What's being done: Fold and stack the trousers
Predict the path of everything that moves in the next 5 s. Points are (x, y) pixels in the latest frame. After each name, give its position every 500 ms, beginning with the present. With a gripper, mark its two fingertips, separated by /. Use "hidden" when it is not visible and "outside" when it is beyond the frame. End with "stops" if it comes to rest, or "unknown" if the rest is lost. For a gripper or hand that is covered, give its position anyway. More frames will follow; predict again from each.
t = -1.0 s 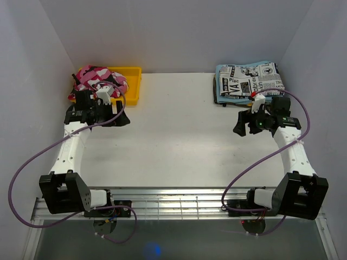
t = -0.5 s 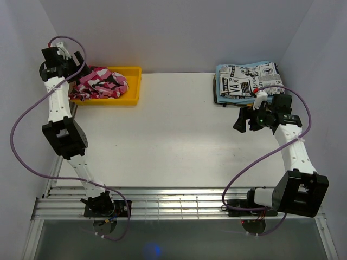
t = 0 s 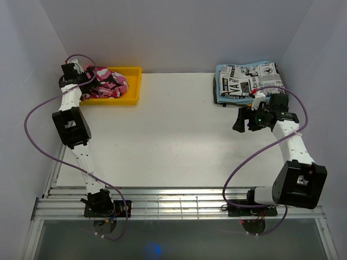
pink camouflage trousers: (100, 83) (103, 83) (98, 66) (145, 77) (181, 127) (186, 143) (186, 143) (188, 141) (199, 135) (196, 131) (178, 126)
robot's left gripper: (87, 90)/(100, 84) (101, 83)/(102, 83) (94, 44)/(94, 44) (139, 33)/(139, 33) (165, 115)/(165, 115) (125, 98)/(134, 96) (144, 125)/(150, 135) (171, 151)/(168, 168) (170, 130)/(170, 130) (156, 108)/(156, 108) (121, 84)/(121, 84)
robot's right gripper: (233, 128)/(247, 125) (235, 128)/(249, 126) (240, 119)/(256, 116) (247, 110)/(262, 107) (247, 118)/(262, 115) (231, 140)/(243, 135) (219, 145)/(229, 141) (224, 133)/(224, 133) (239, 123)/(239, 123) (230, 120)/(230, 120) (219, 110)/(231, 105)

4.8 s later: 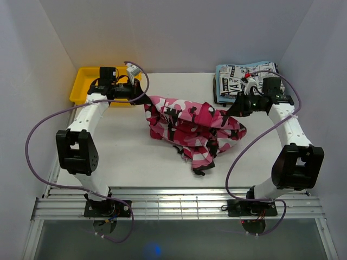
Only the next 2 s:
pink camouflage trousers: (194, 128) (157, 124) (155, 124) (153, 125) (151, 125)
robot's left gripper: (151, 100)/(151, 100) (118, 90)/(118, 90) (119, 99)/(119, 99) (112, 97)/(112, 97) (107, 98)/(107, 98)
robot's right gripper: (226, 114)/(227, 114) (234, 120)/(247, 110) (211, 119)/(217, 107) (198, 122)/(200, 109) (201, 120)/(201, 120)

